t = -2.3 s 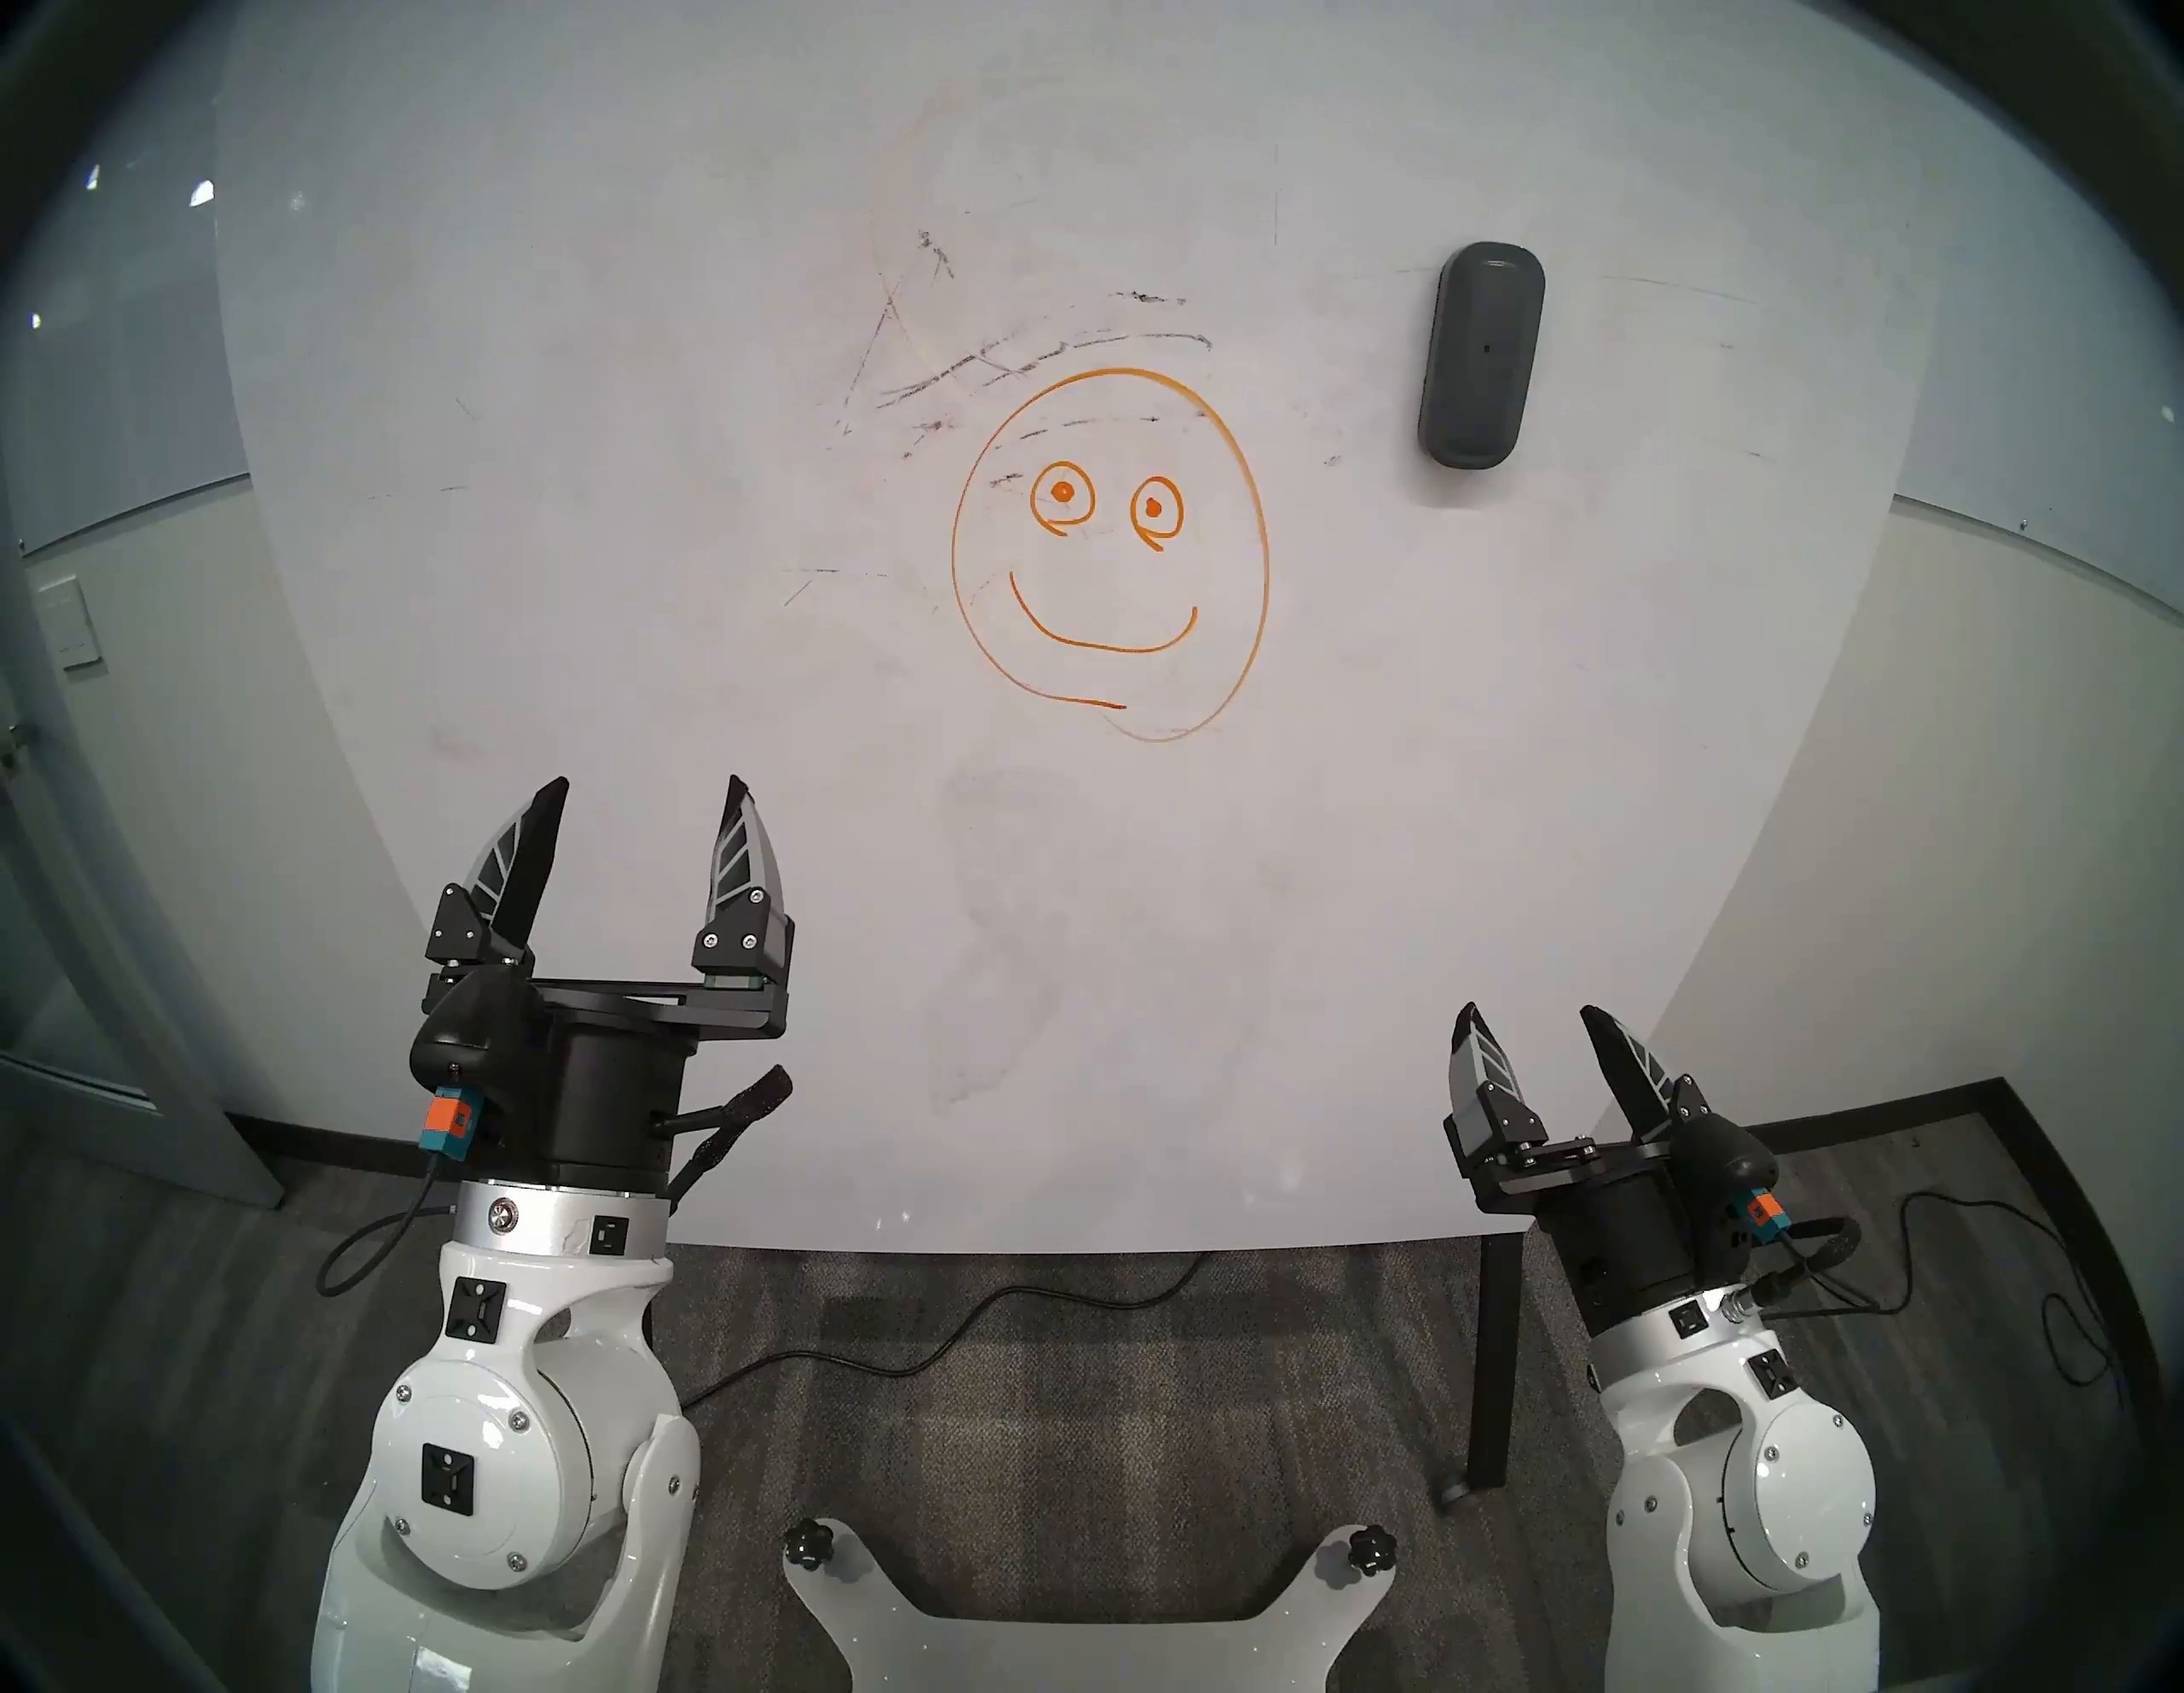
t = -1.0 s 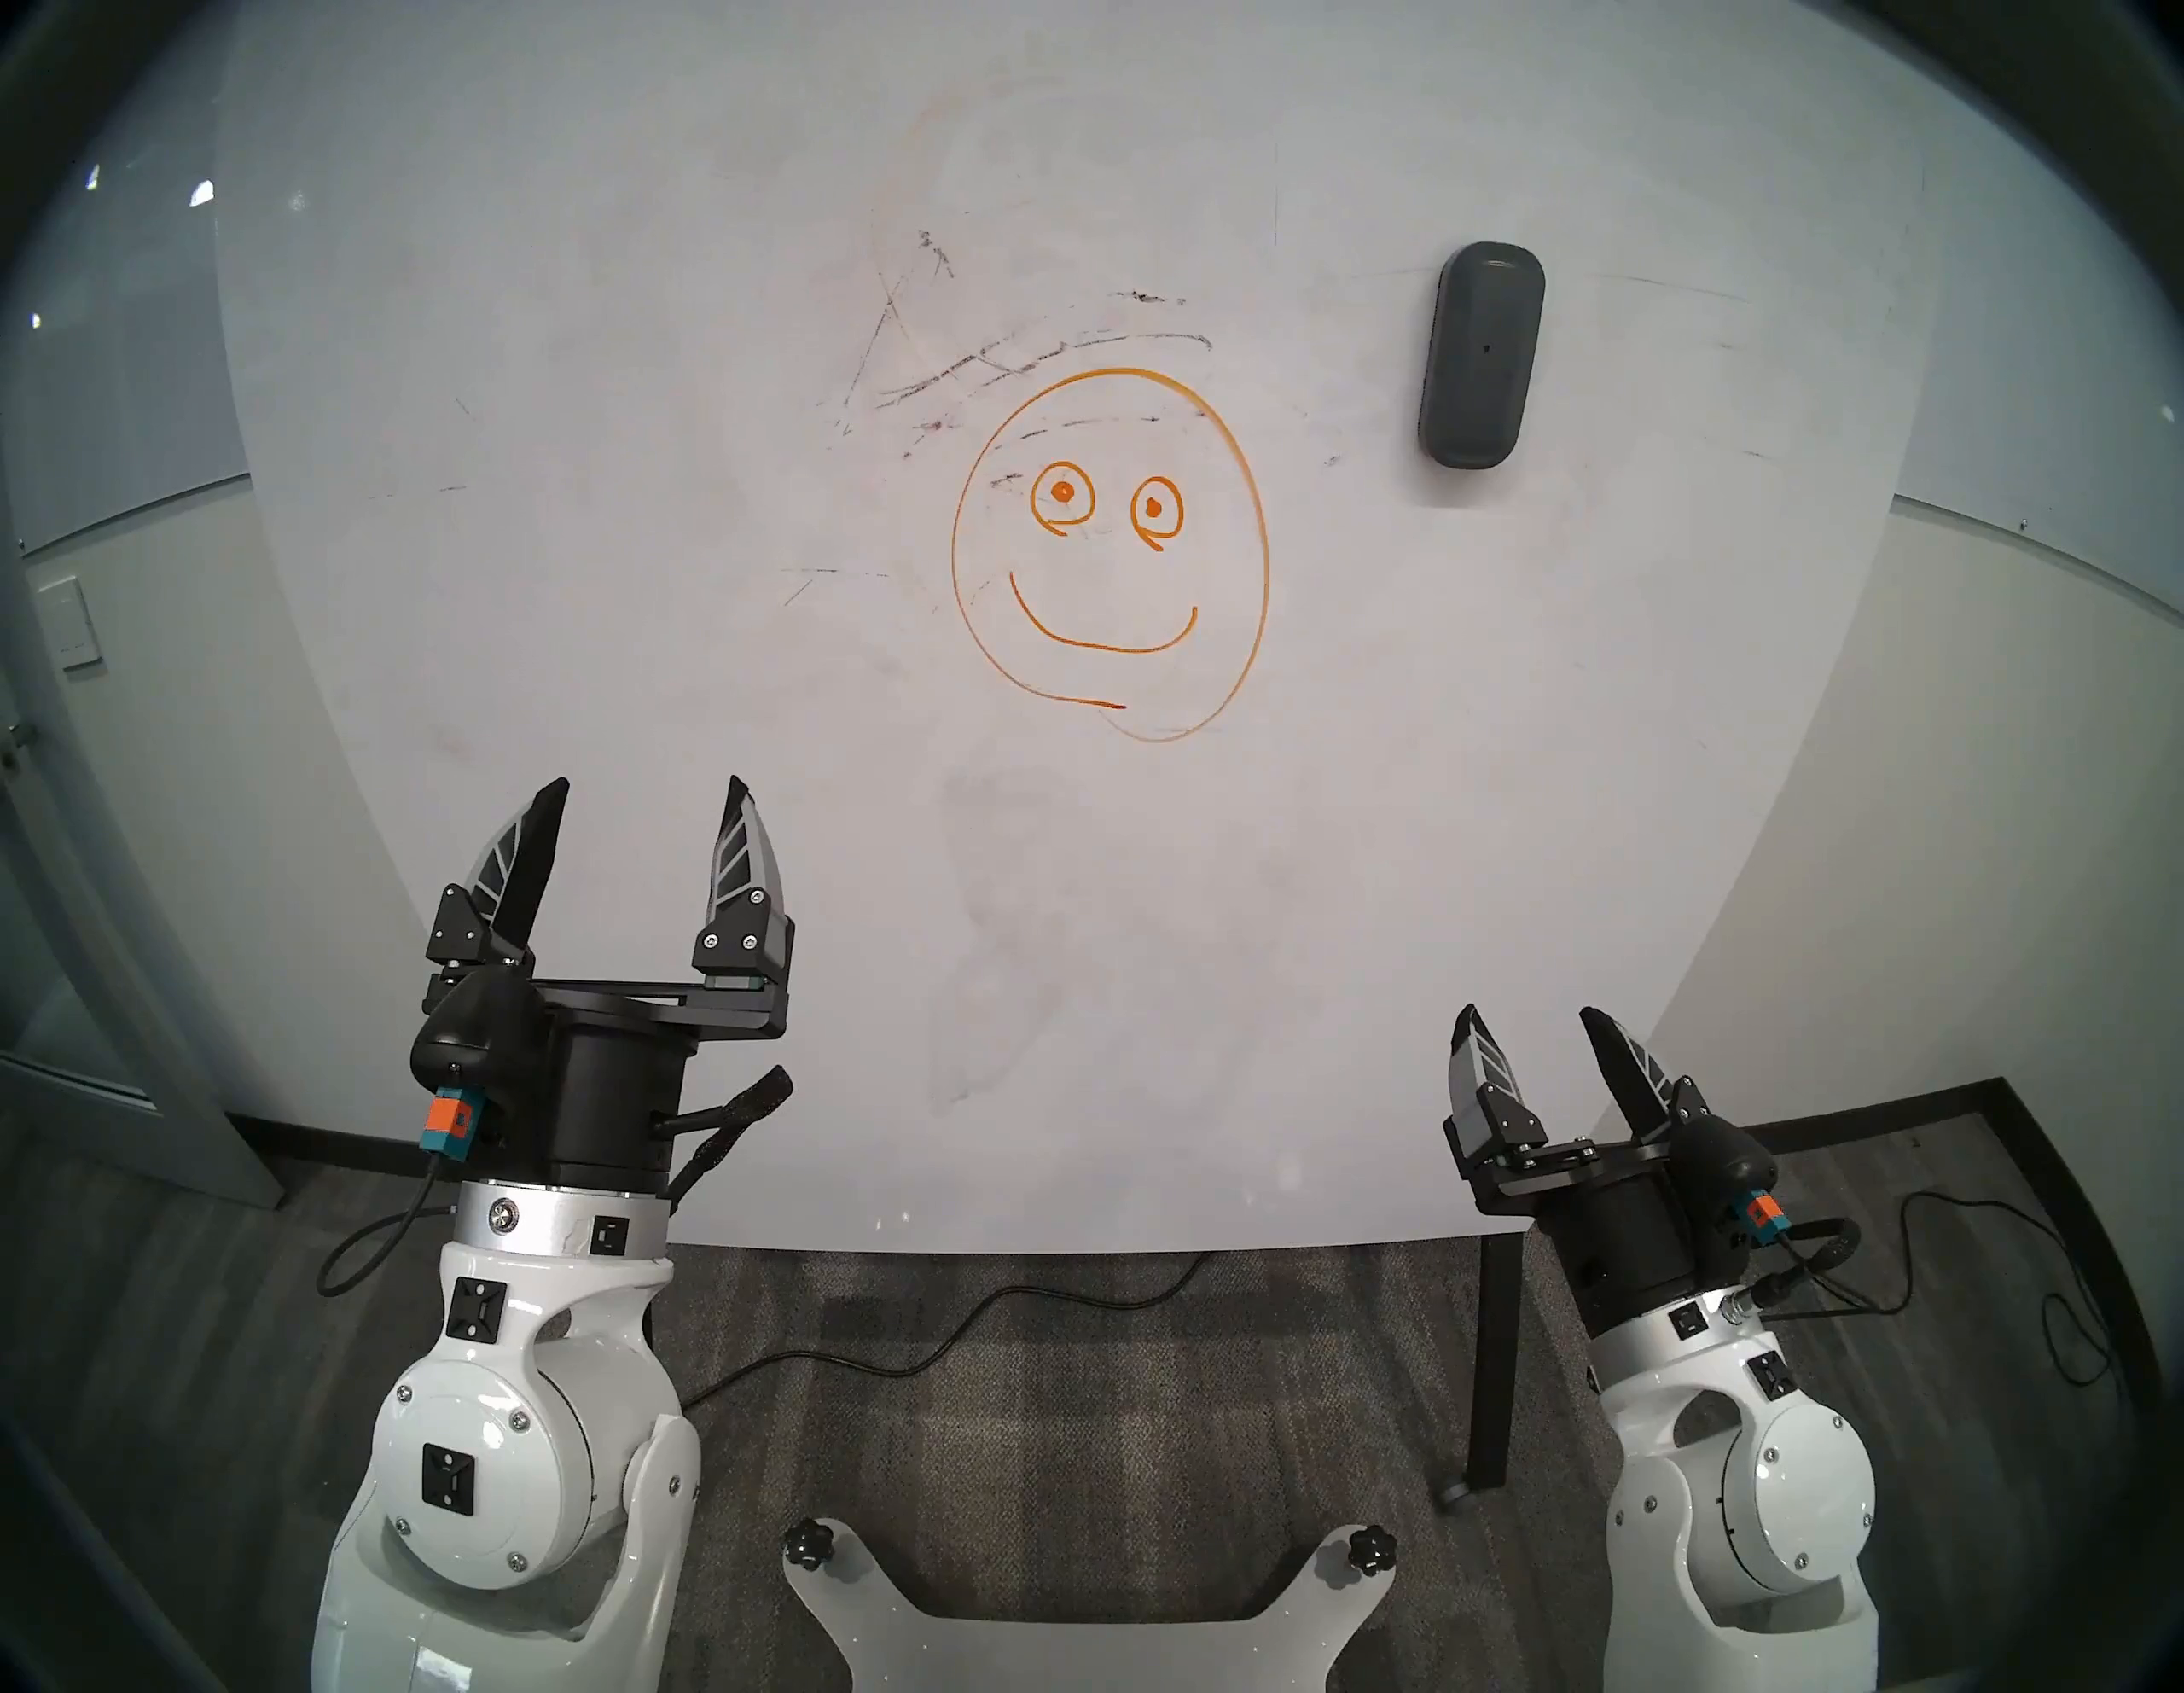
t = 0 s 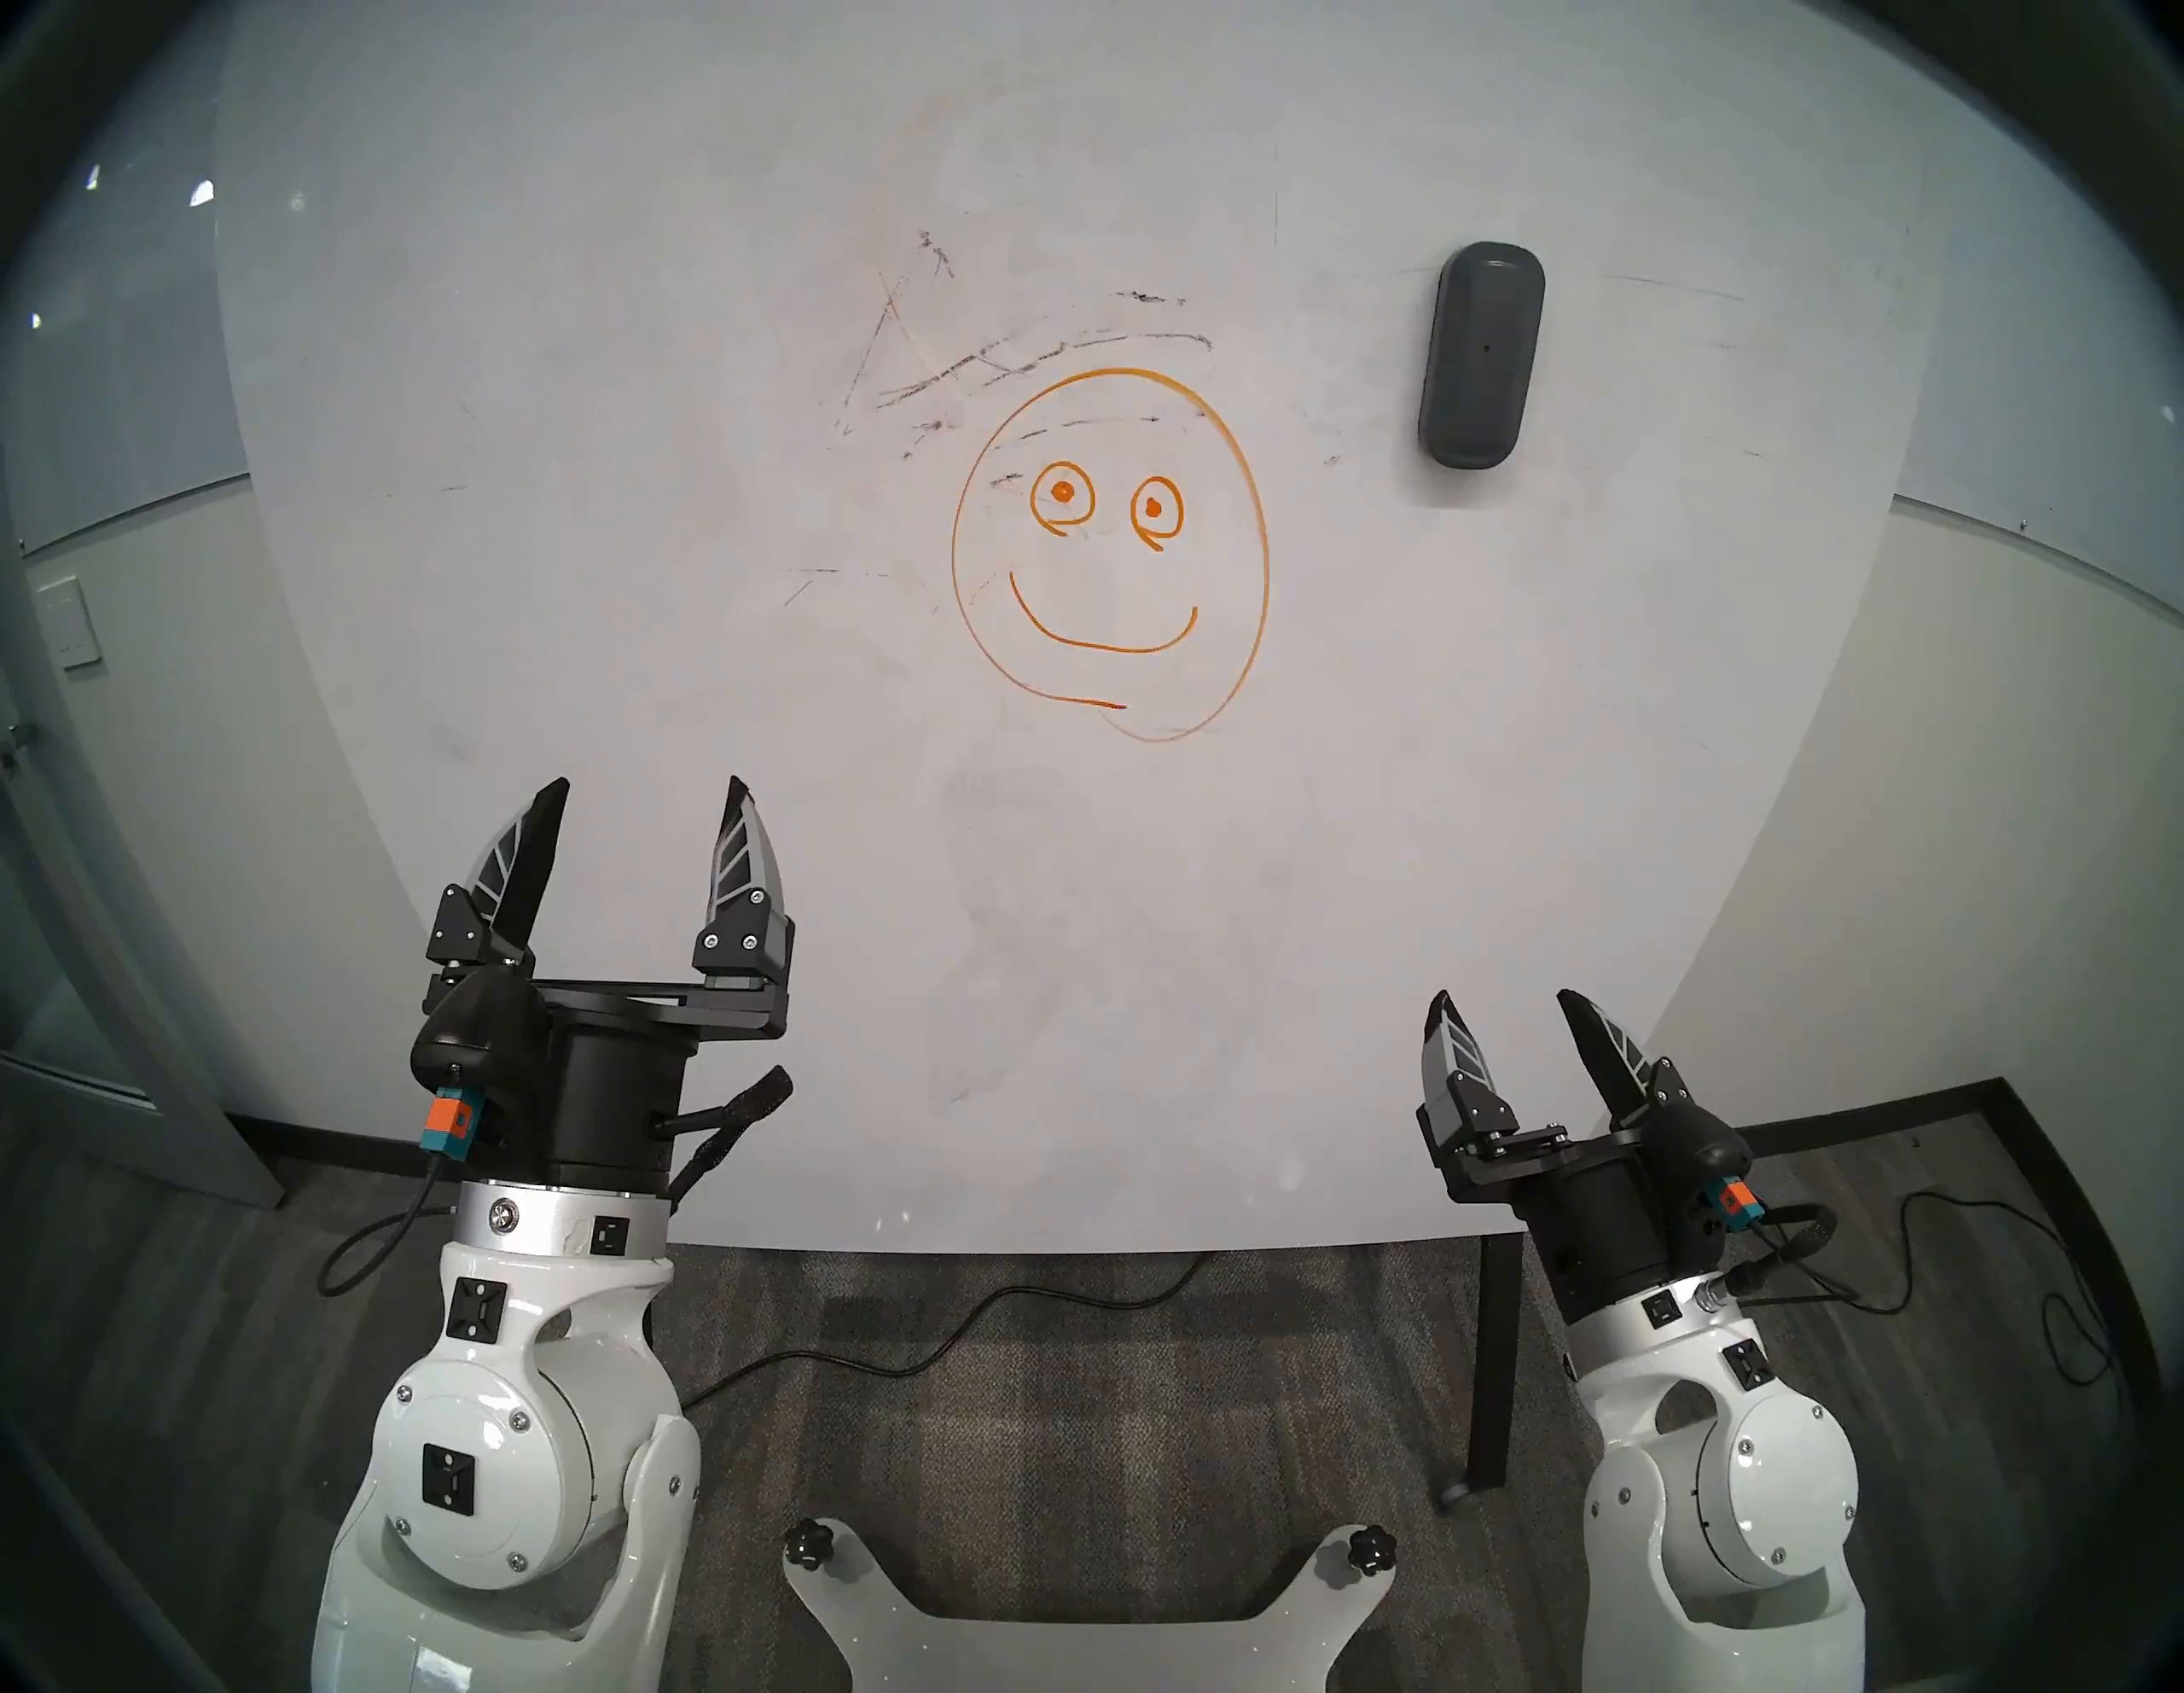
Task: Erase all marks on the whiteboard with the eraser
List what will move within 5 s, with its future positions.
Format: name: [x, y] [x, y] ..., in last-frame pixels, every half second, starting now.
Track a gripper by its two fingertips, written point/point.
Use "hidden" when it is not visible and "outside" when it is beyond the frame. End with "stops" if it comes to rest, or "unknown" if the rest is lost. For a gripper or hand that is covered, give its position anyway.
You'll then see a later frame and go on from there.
robot's right gripper: [1553, 993]/[1438, 996] [1538, 934]/[1417, 938] [1573, 872]/[1453, 871] [1574, 807]/[1456, 806] [1548, 734]/[1430, 731] [1539, 654]/[1420, 649] [1526, 596]/[1406, 587] [1519, 552]/[1392, 549] [1514, 531]/[1389, 531] [1533, 468]/[1407, 466] [1556, 439]/[1432, 432]

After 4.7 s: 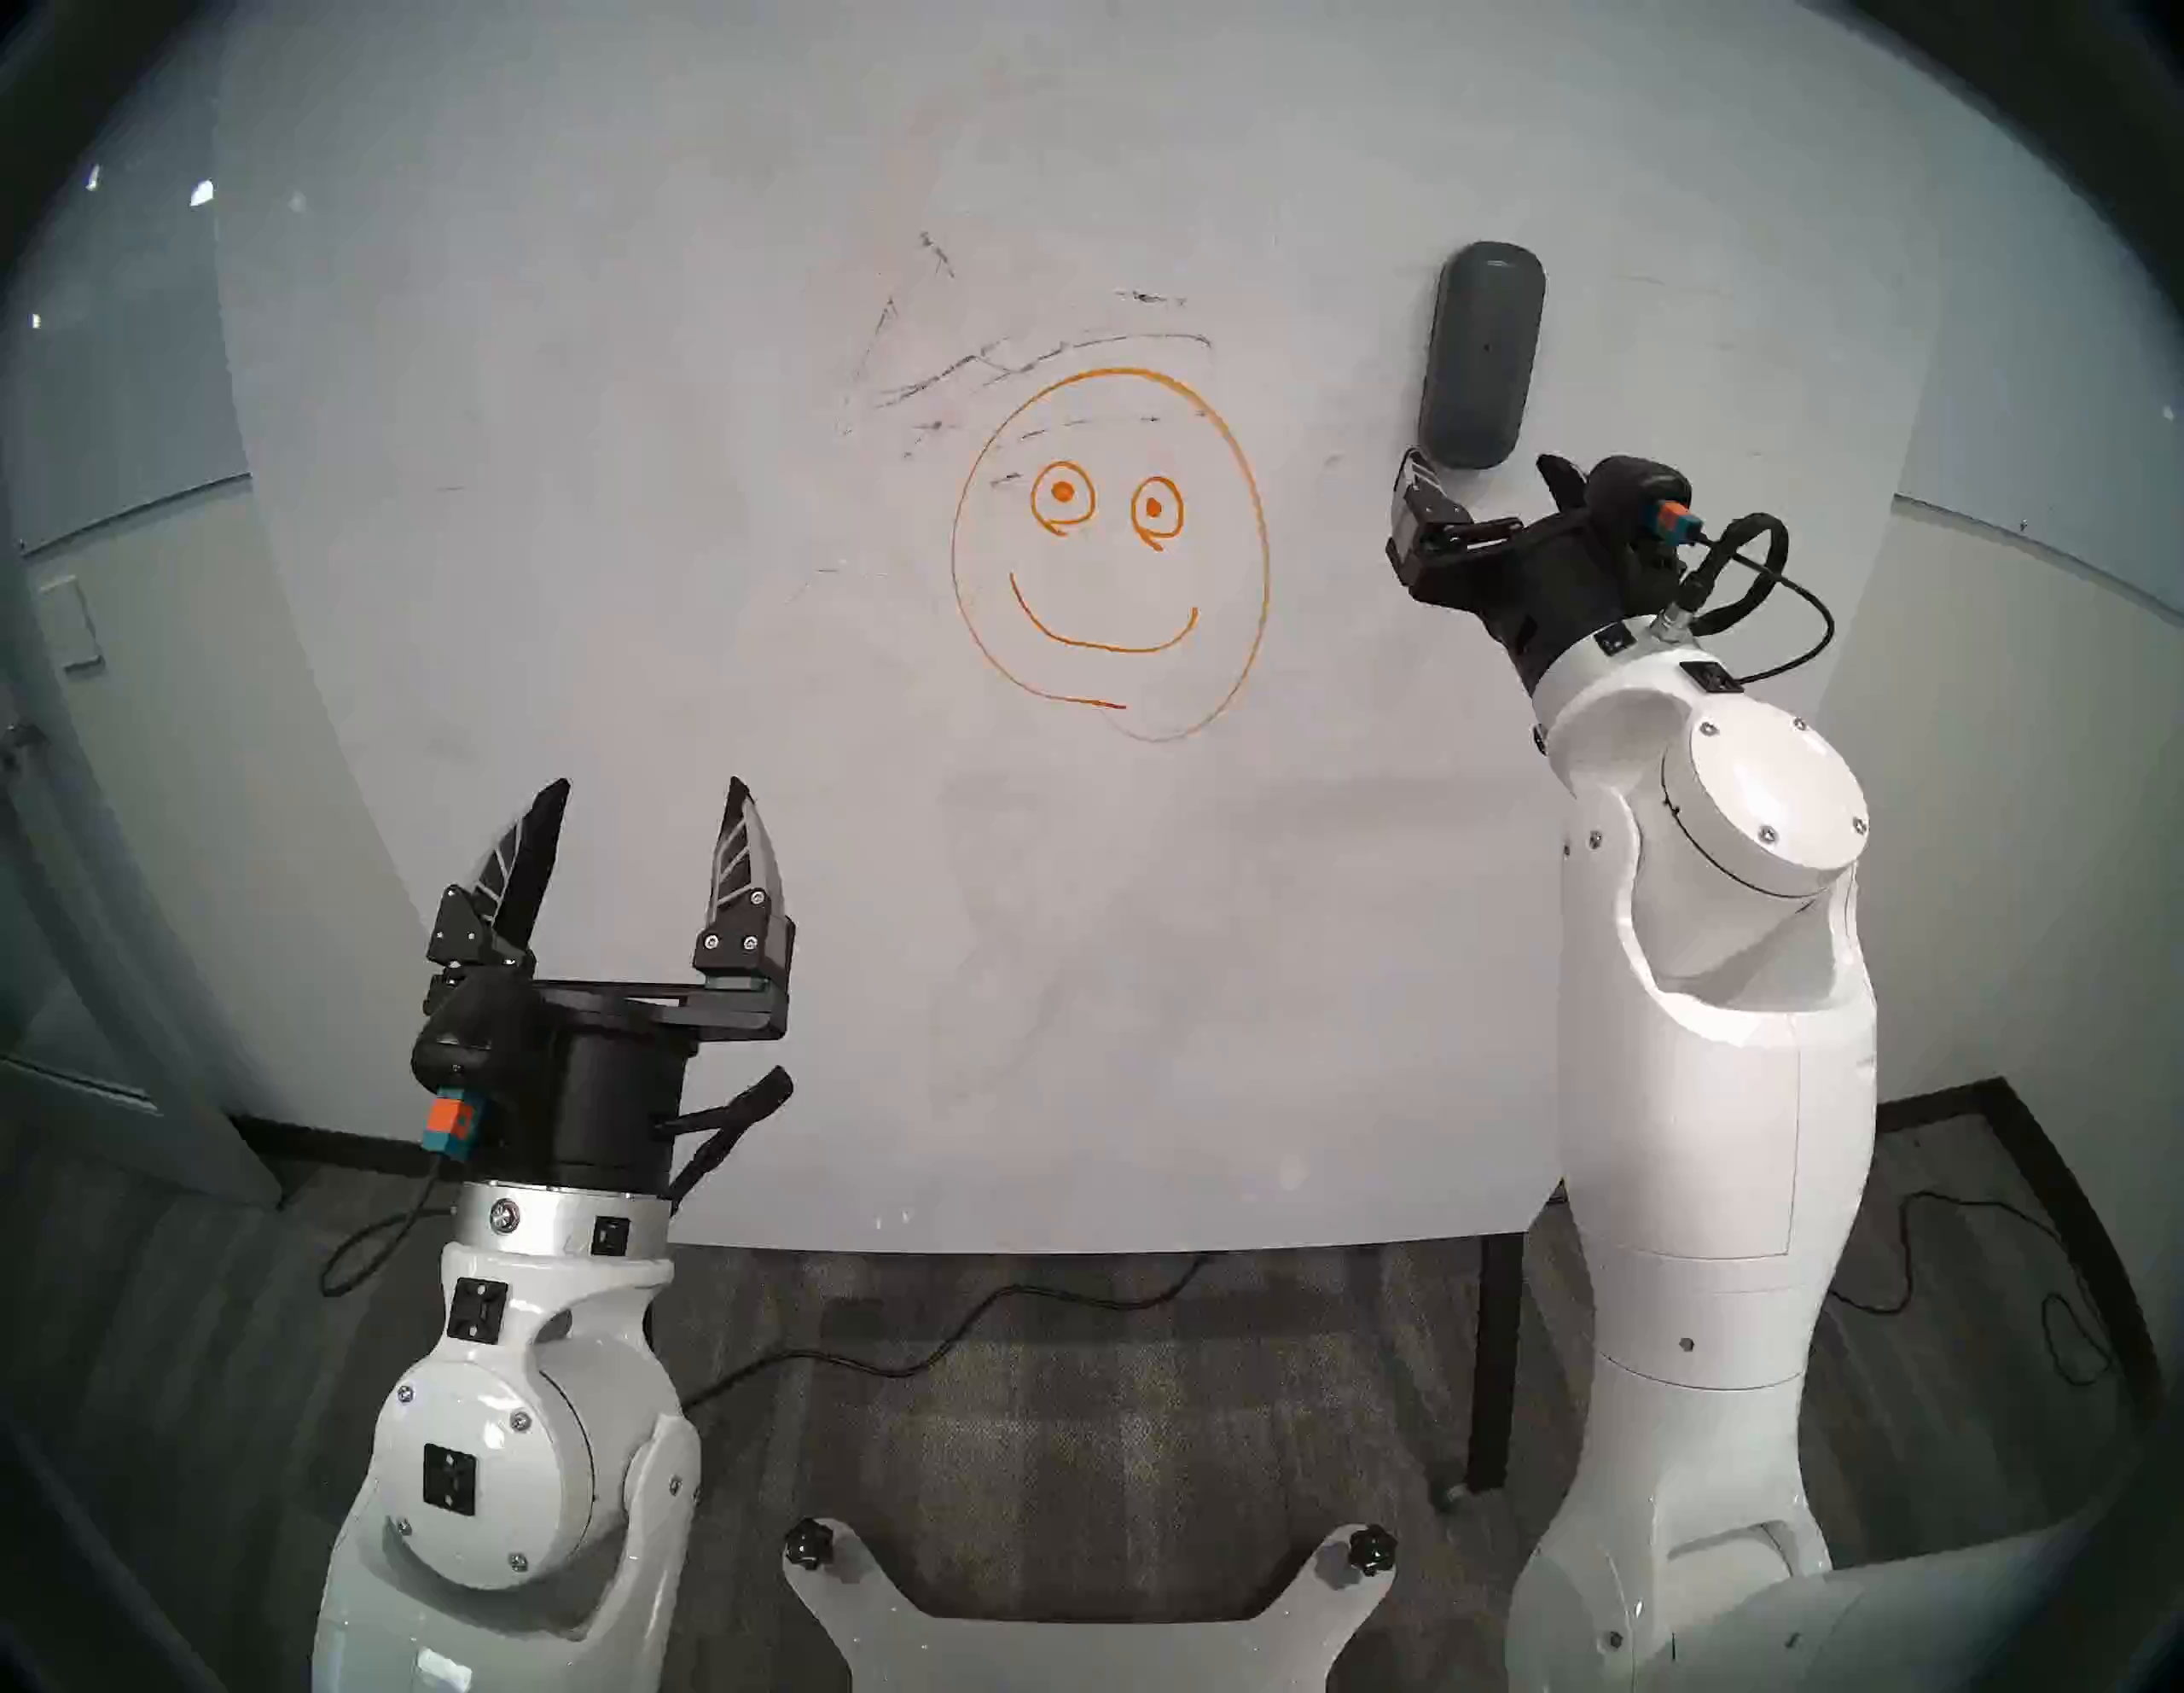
robot's right gripper: [1543, 460]/[1418, 455] [1555, 422]/[1431, 415] [1544, 372]/[1417, 367] [1539, 358]/[1412, 353] [1525, 339]/[1397, 336] [1549, 331]/[1418, 325] [1543, 349]/[1414, 344] [1538, 356]/[1410, 349] [1537, 369]/[1411, 359] [1526, 376]/[1445, 369] [1527, 387]/[1460, 380]

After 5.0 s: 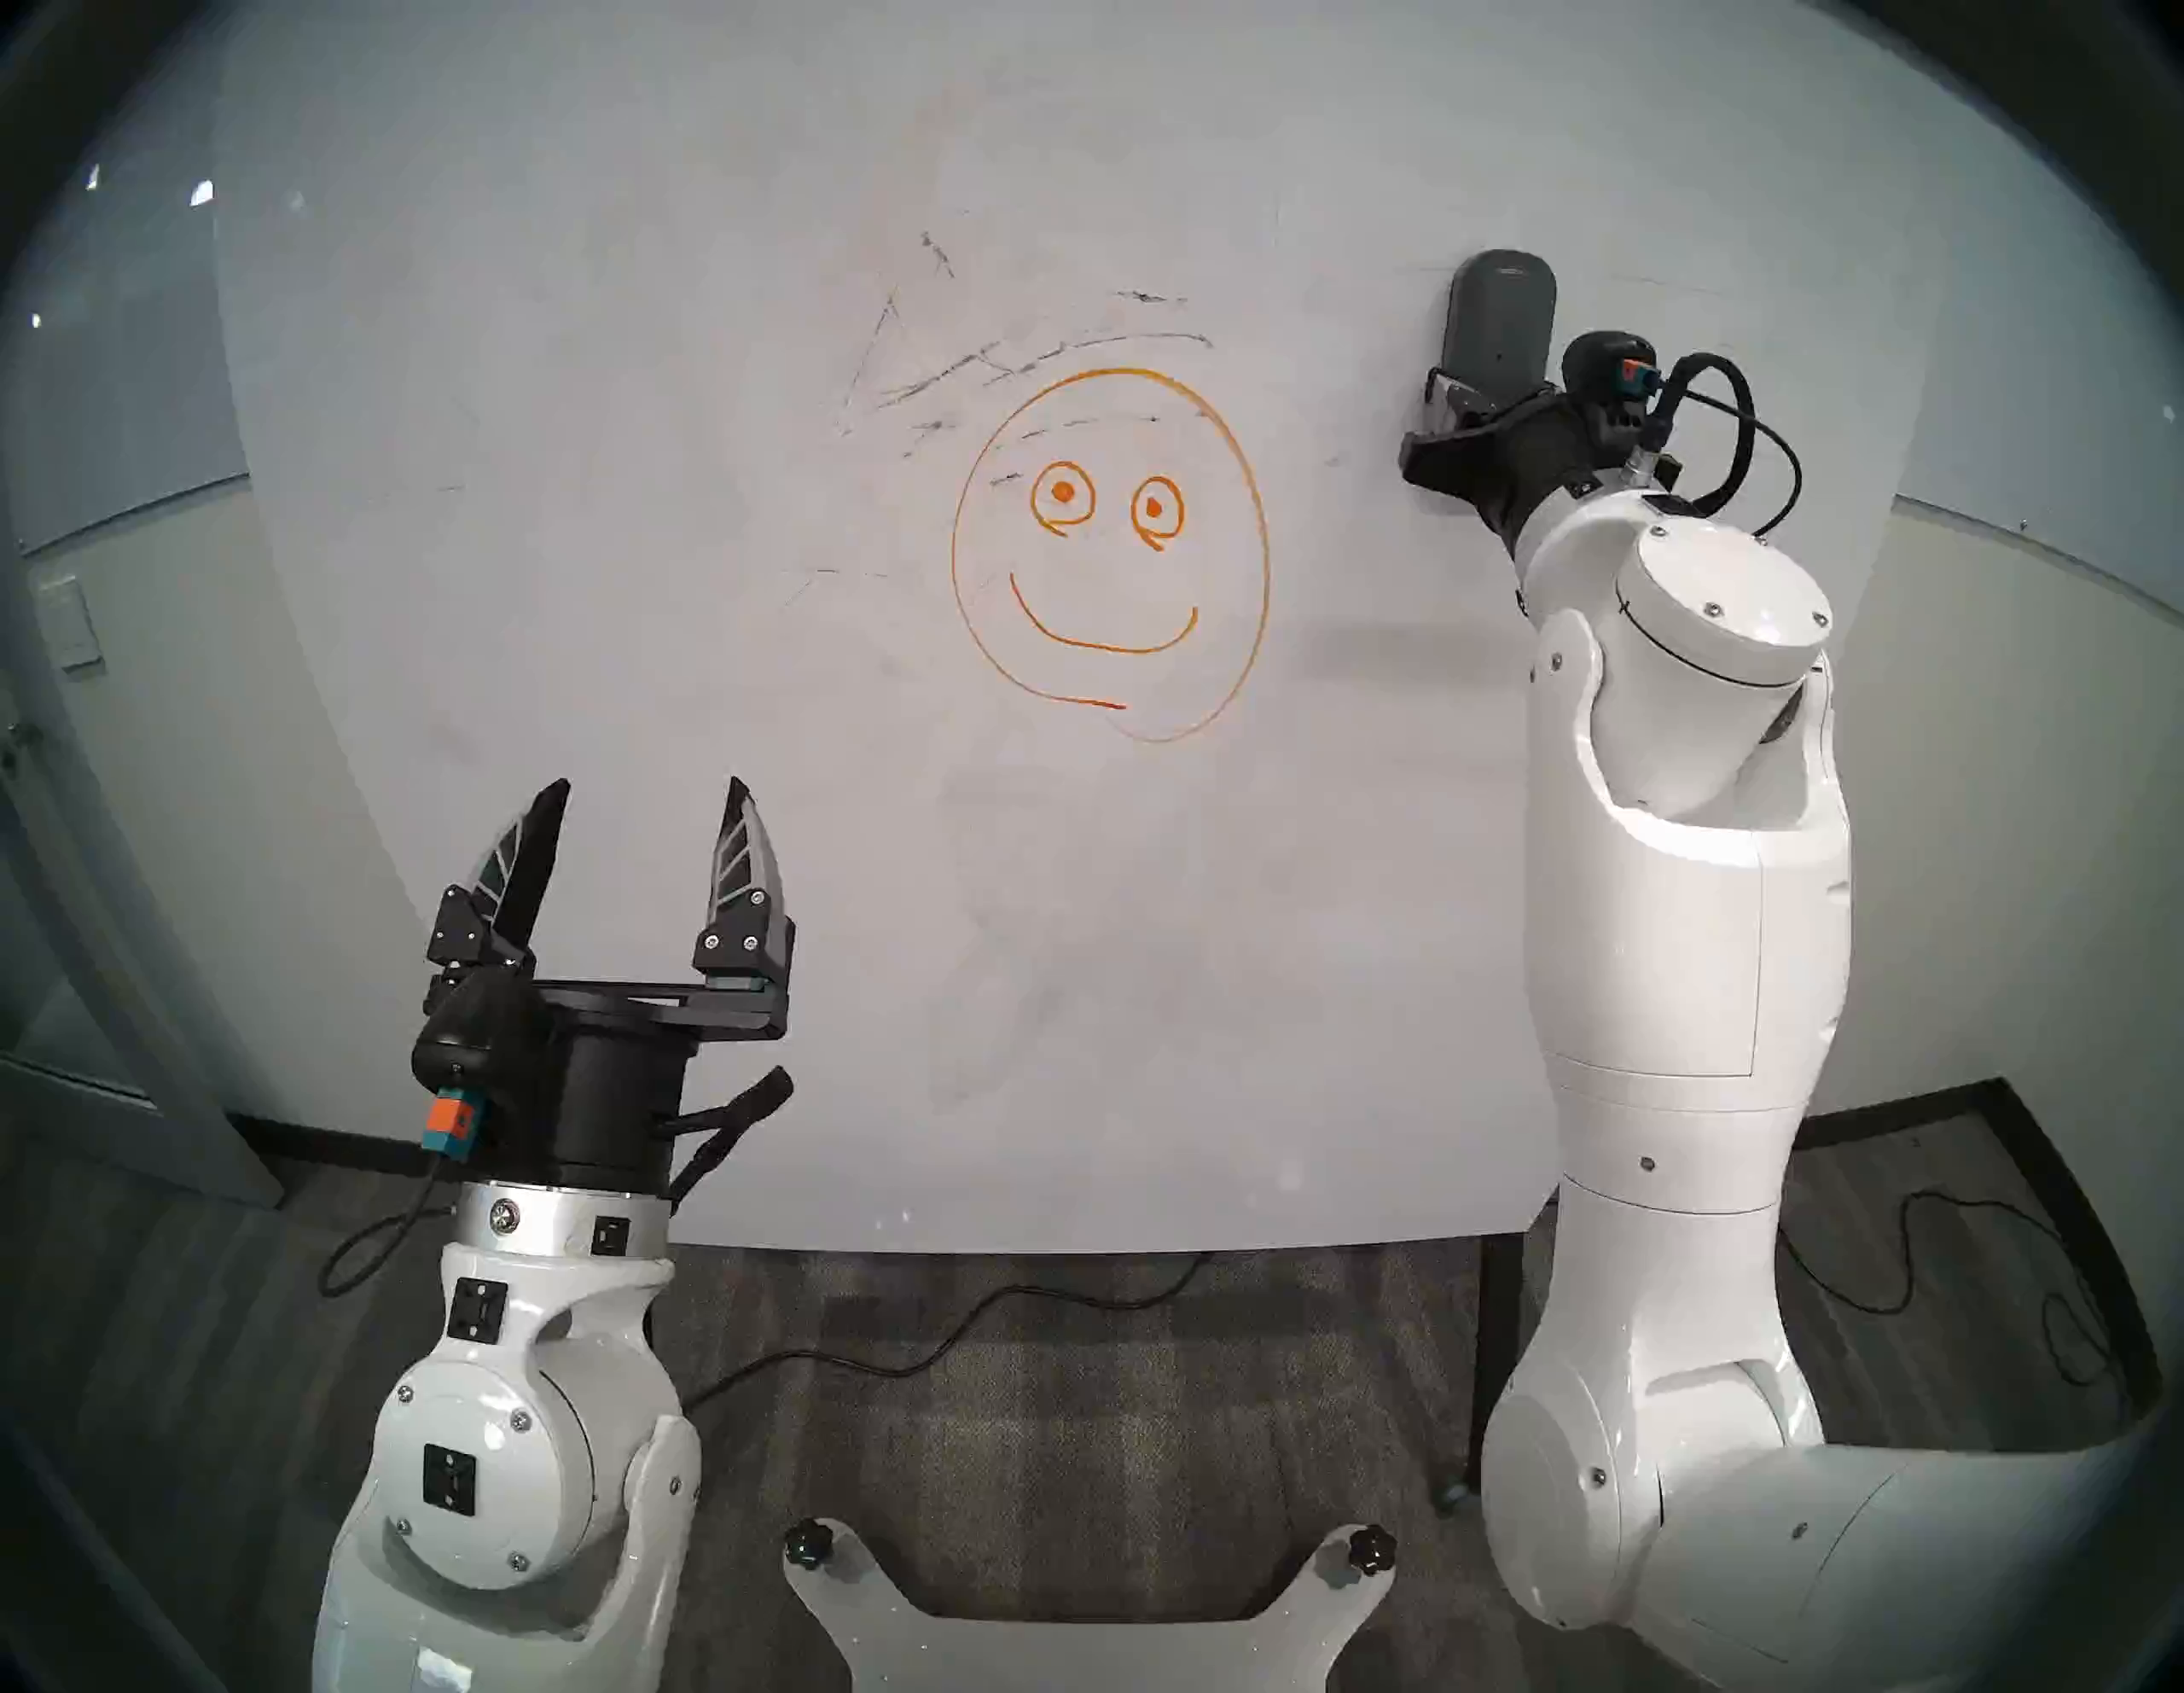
dark gray whiteboard eraser: [1495, 362] [1478, 414] [1424, 446] [1365, 462] [1314, 486] [1287, 501] [1247, 502] [1216, 487] [1217, 468] [1204, 460] [1192, 452]
robot's right gripper: [1527, 387]/[1460, 380] [1513, 434]/[1450, 432] [1450, 472]/[1388, 472] [1393, 476]/[1329, 478] [1344, 490]/[1279, 493] [1308, 520]/[1247, 523] [1276, 517]/[1216, 521] [1232, 502]/[1169, 509] [1266, 488]/[1203, 495] [1270, 491]/[1208, 499] [1244, 480]/[1181, 490]

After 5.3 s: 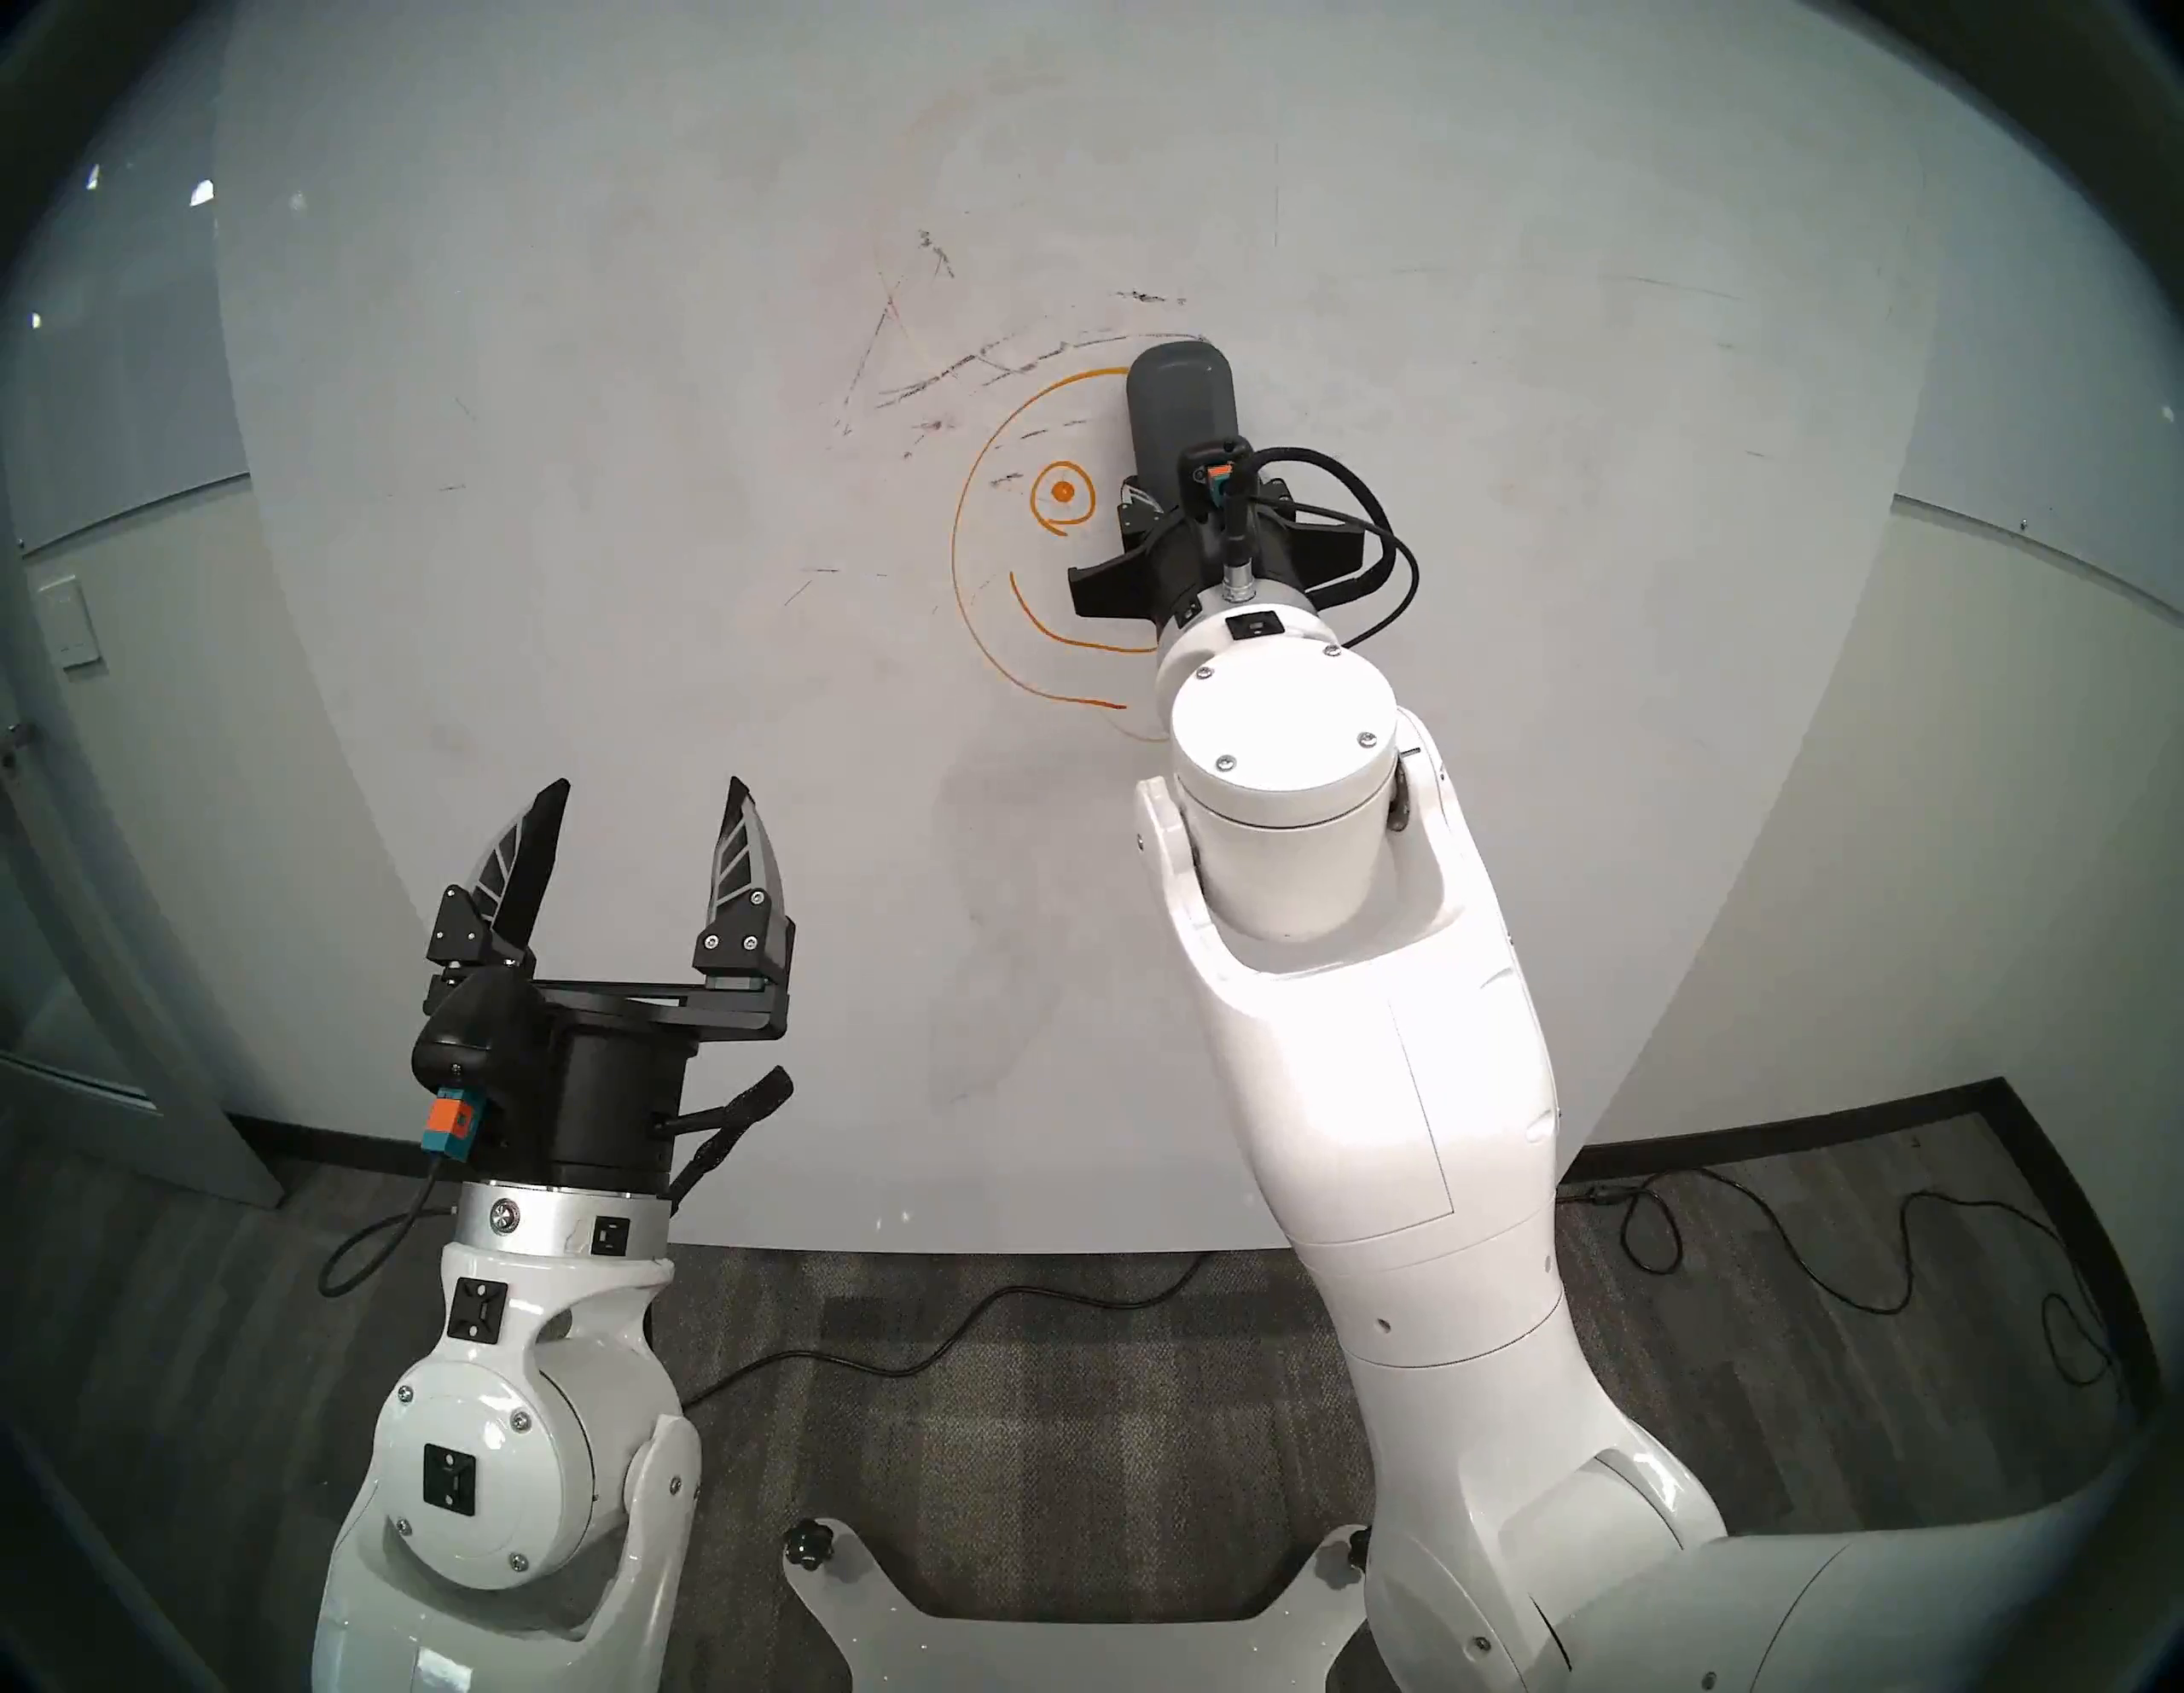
dark gray whiteboard eraser: [1184, 447] [1160, 437] [1164, 437] [1182, 434] [1184, 436] [1135, 451] [1108, 459] [1089, 465] [1045, 476] [992, 494] [991, 505]
robot's right gripper: [1224, 468]/[1159, 479] [1203, 453]/[1137, 465] [1185, 458]/[1120, 470] [1227, 450]/[1163, 460] [1226, 450]/[1162, 461] [1174, 470]/[1109, 485] [1132, 469]/[1067, 485] [1123, 477]/[1060, 494] [1096, 481]/[1034, 498] [1021, 503]/[959, 523] [1042, 520]/[982, 538]

